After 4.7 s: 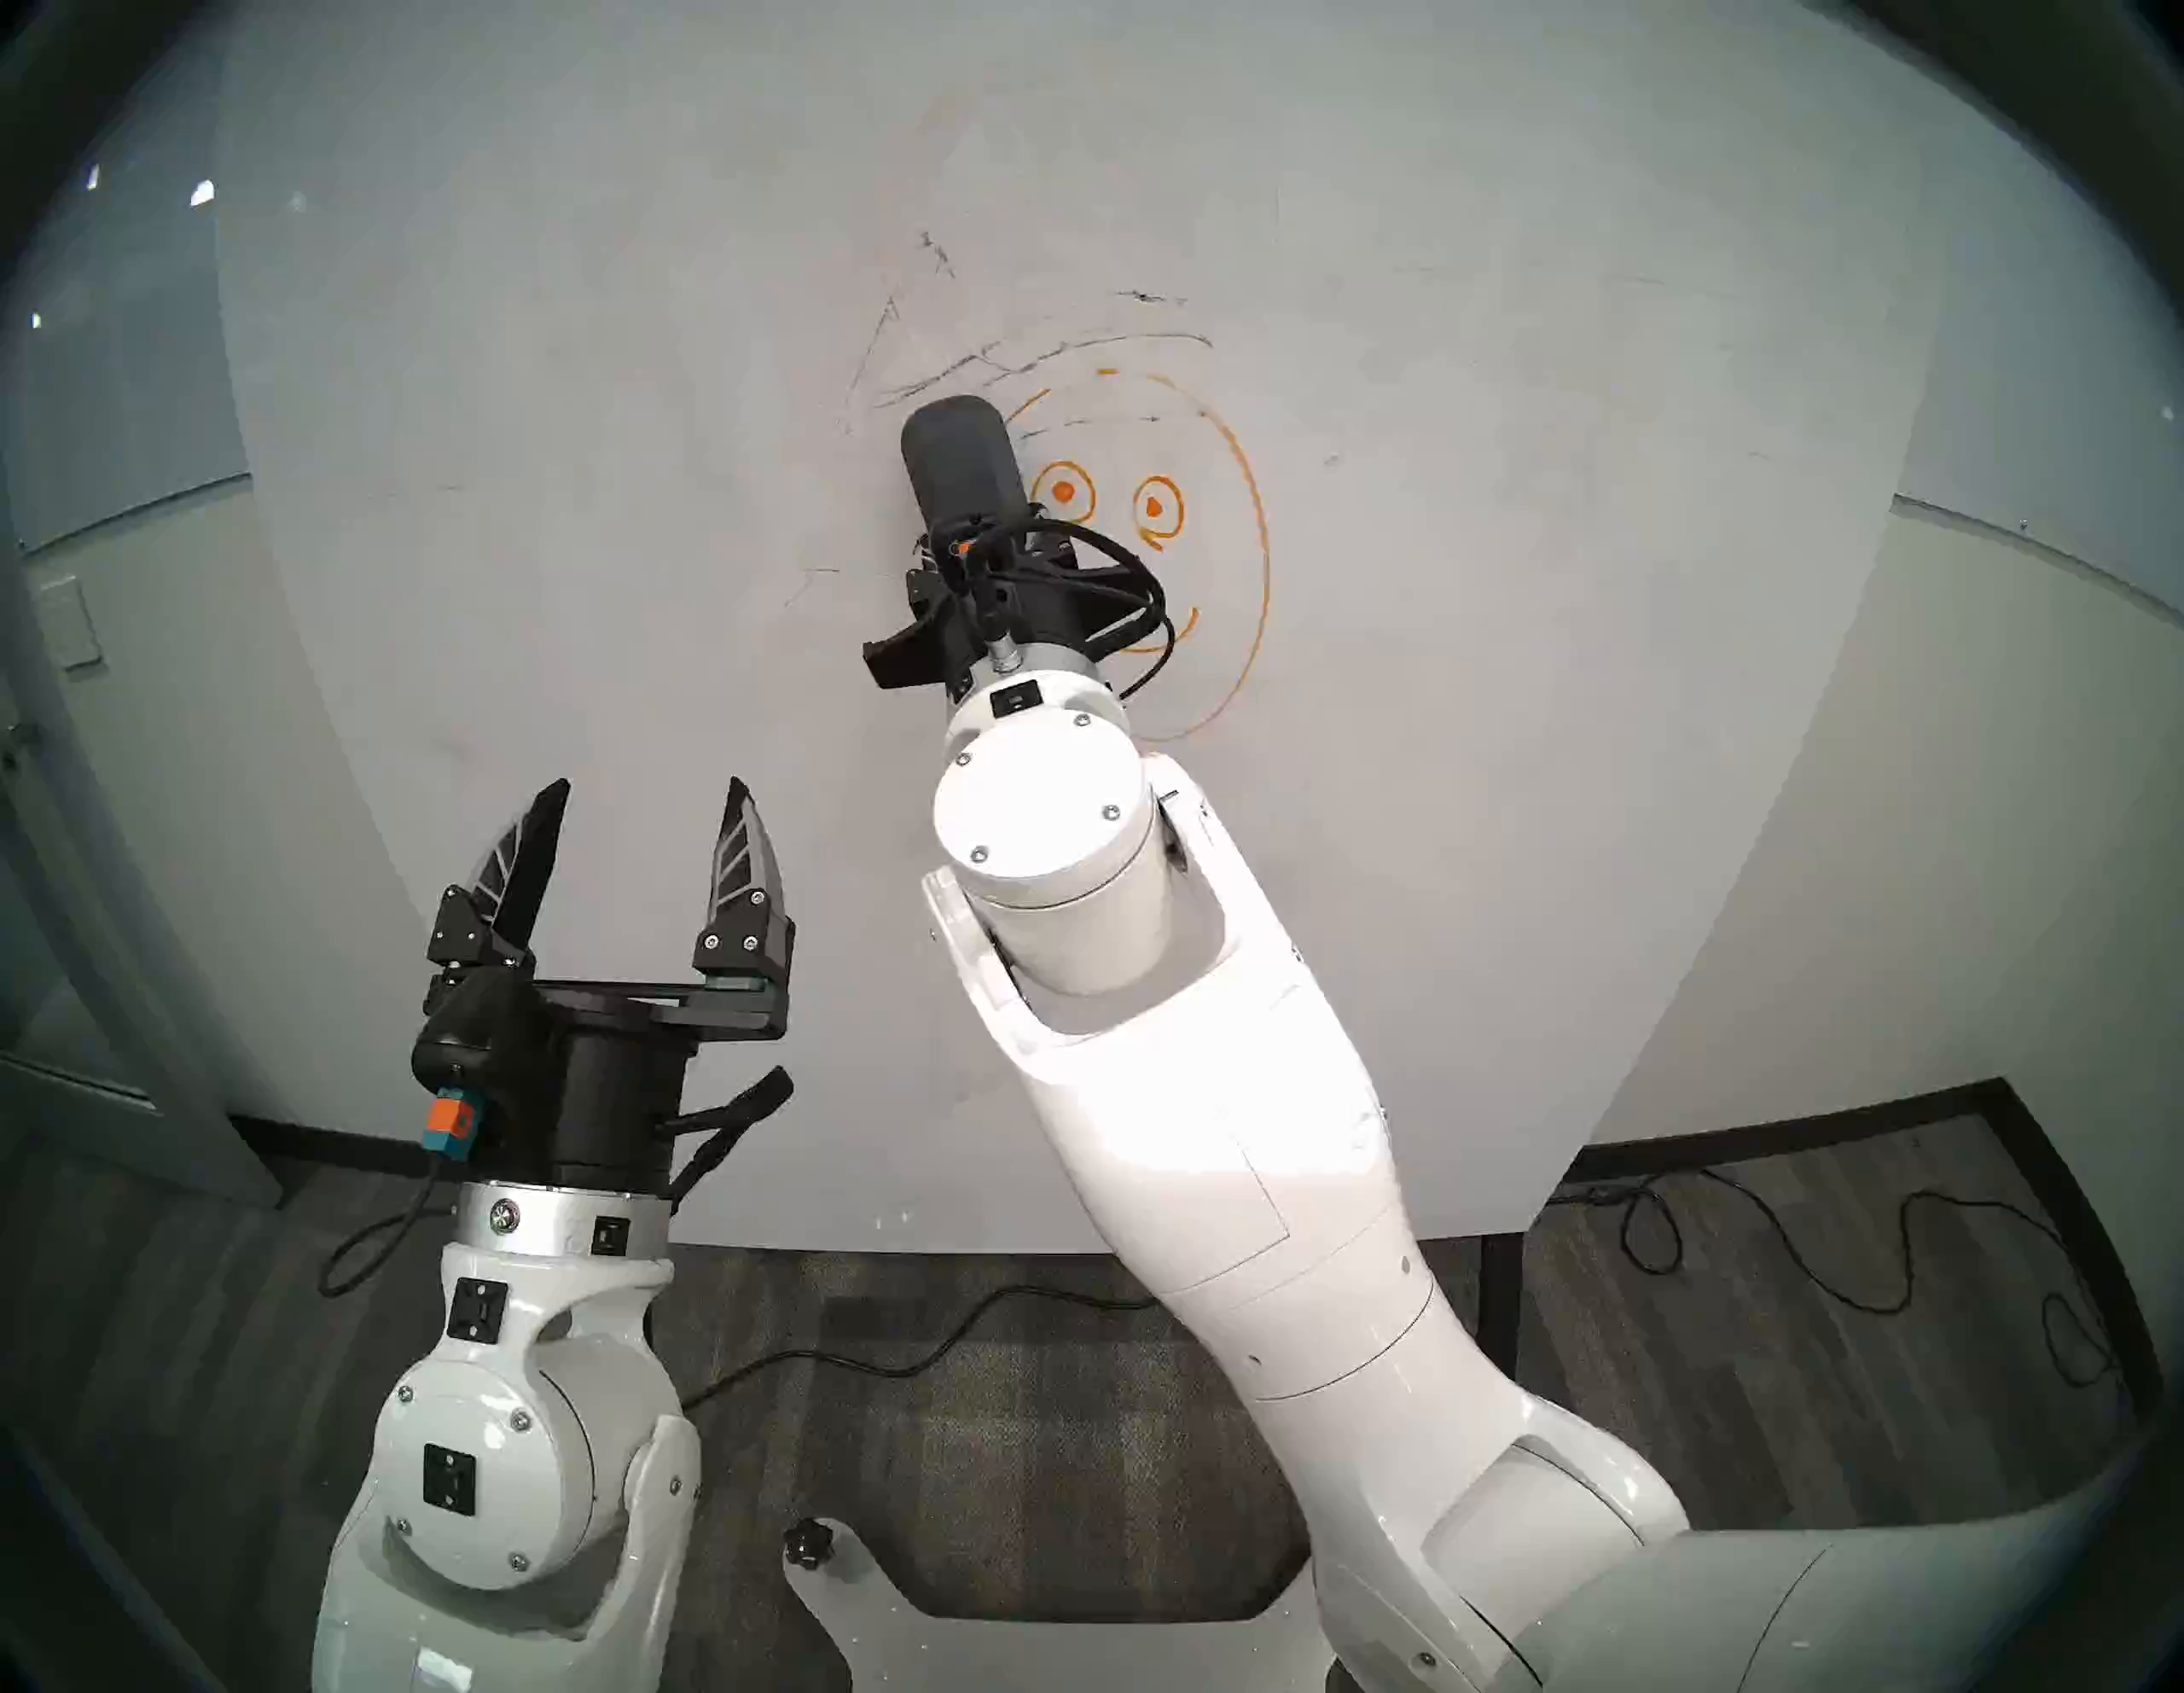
dark gray whiteboard eraser: [973, 502] [1004, 507] [1024, 502] [1041, 493] [1058, 485] [1103, 461] [1145, 440] [1186, 431] [1241, 414] [1304, 399] [1396, 416]
robot's right gripper: [1013, 512]/[952, 532] [1050, 515]/[990, 532] [1071, 506]/[1011, 523] [1093, 499]/[1035, 517] [1119, 488]/[1062, 509] [1170, 463]/[1114, 487] [1209, 448]/[1152, 474] [1245, 437]/[1189, 465] [1299, 419]/[1243, 447] [1359, 407]/[1302, 435] [1438, 433]/[1381, 453]

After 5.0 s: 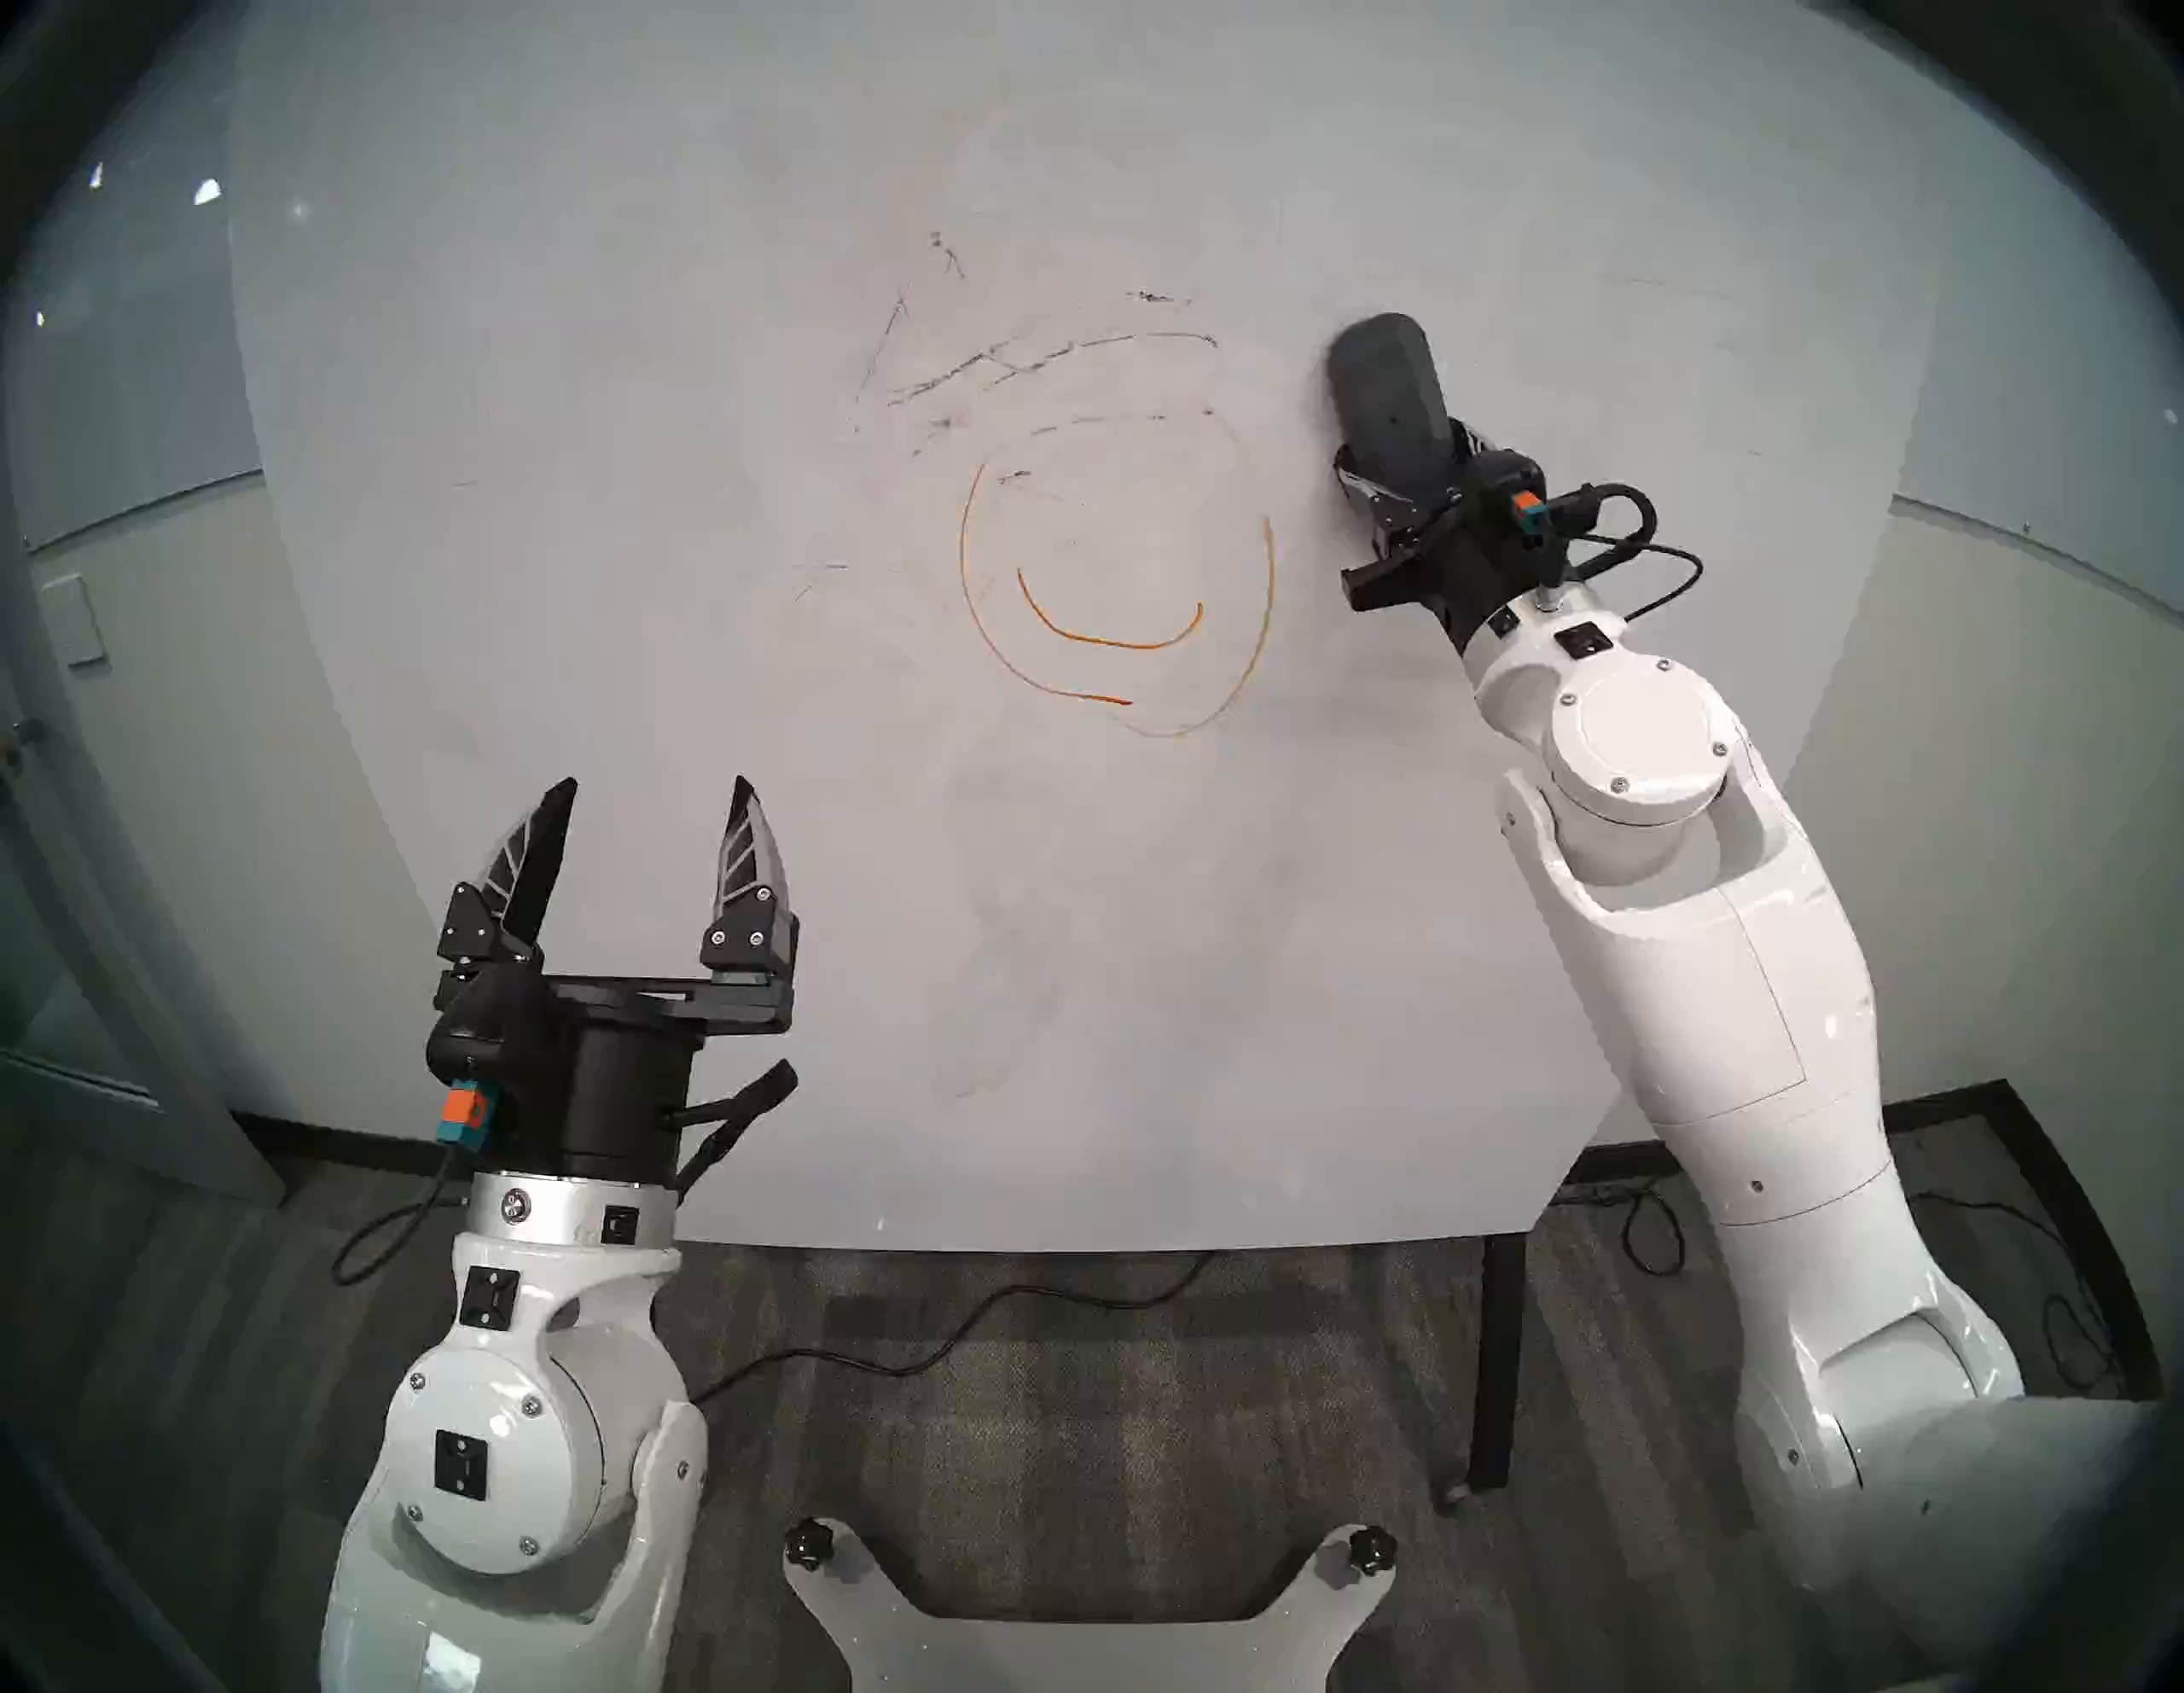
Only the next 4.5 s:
dark gray whiteboard eraser: [1396, 416] [1505, 481] [1544, 532] [1530, 559] [1481, 569] [1432, 580] [1388, 589] [1348, 597] [1325, 577] [1299, 573]
robot's right gripper: [1438, 433]/[1381, 453] [1535, 497]/[1477, 505] [1585, 570]/[1530, 571] [1568, 577]/[1513, 577] [1501, 597]/[1447, 598] [1450, 599]/[1395, 599] [1410, 620]/[1355, 621] [1367, 619]/[1312, 620] [1345, 598]/[1289, 600] [1319, 593]/[1263, 595]

